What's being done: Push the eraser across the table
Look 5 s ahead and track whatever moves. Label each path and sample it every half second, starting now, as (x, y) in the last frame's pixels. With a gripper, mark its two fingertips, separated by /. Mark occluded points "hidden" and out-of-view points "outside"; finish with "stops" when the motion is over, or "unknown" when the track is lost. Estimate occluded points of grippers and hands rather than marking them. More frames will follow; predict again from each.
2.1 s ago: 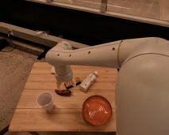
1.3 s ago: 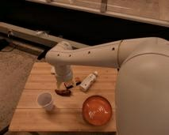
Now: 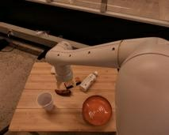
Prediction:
orange and black eraser: (73, 83) (73, 83) (73, 83) (73, 83) (73, 83) (73, 83) (72, 83) (71, 84) (62, 85) (60, 85) (60, 85)
robot's right gripper: (59, 89)/(76, 87) (60, 88)/(76, 86) (62, 80)/(77, 77) (65, 77)/(78, 74) (67, 80)/(79, 77) (69, 79)/(81, 77) (70, 80)/(82, 79) (67, 82)/(79, 82) (58, 85)/(70, 84) (55, 86)/(68, 85) (55, 86)/(68, 85)

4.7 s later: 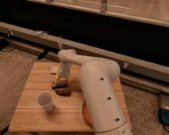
orange and black eraser: (60, 85) (60, 85) (60, 85) (60, 85) (59, 85) (58, 85) (58, 85) (58, 85) (57, 85) (51, 86) (44, 88)
robot's right gripper: (55, 86)/(68, 85) (55, 86)/(68, 85) (55, 86)/(68, 85) (55, 86)/(68, 85) (55, 86)/(68, 85) (52, 86)/(65, 85) (49, 88)/(62, 85) (53, 86)/(66, 84) (53, 86)/(66, 84) (50, 88)/(62, 85) (40, 91)/(53, 87)

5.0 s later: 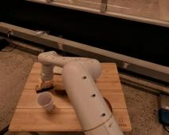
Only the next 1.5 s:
orange and black eraser: (44, 88) (42, 89) (40, 89) (39, 89)
robot's right gripper: (40, 91)/(53, 87) (37, 91)/(50, 87) (36, 89)/(49, 85) (44, 87)/(57, 83)

